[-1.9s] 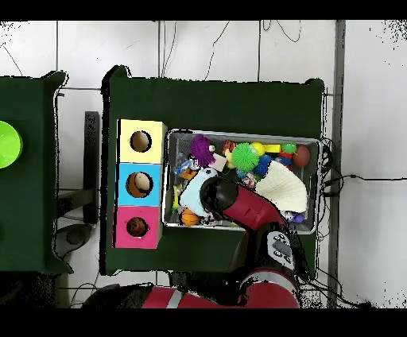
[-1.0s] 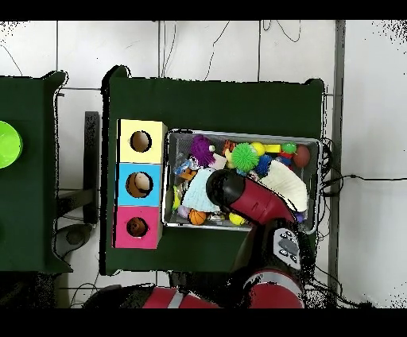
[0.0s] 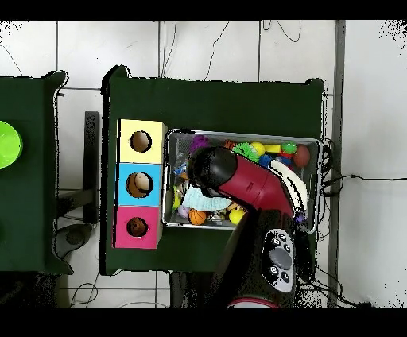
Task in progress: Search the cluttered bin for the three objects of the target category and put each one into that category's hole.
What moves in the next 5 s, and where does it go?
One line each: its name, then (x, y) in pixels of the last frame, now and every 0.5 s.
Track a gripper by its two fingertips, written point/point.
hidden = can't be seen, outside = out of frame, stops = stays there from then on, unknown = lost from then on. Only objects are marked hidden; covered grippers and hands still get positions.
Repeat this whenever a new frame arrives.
gripper: (209, 174)/(209, 174) (216, 156)/(216, 156) (230, 137)/(230, 137) (237, 133)/(237, 133) (238, 135)/(238, 135) (234, 149)/(234, 149) (233, 159)/(233, 159) (239, 157)/(239, 157) (243, 153)/(243, 153) (237, 153)/(240, 151) (231, 155)/(242, 150)

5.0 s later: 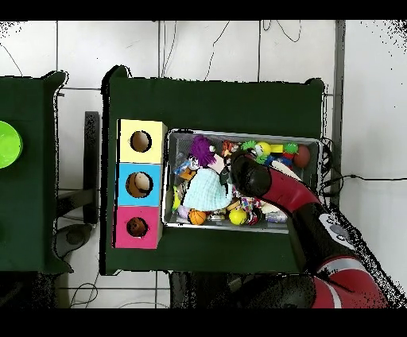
green spiky ball: (251, 153) (249, 153) (249, 153) (248, 153) (244, 153) (240, 153) stops
tiger plush toy: (230, 150) (230, 150) (230, 150) (229, 151) (222, 152) (215, 153) hidden hidden hidden (222, 161) (222, 161)
small black-and-white toy: (194, 162) (194, 162) (194, 162) (194, 162) (192, 161) (186, 159) (186, 159) (186, 159) hidden (186, 159) (186, 159)
gripper: (231, 155)/(242, 150) (229, 153)/(240, 149) (230, 151)/(238, 148) (234, 150)/(235, 150) (232, 151)/(233, 151) (214, 161)/(215, 161) (215, 168)/(216, 168) (219, 171)/(220, 171) (211, 171)/(212, 170) (201, 181)/(202, 181) (193, 194)/(194, 194)

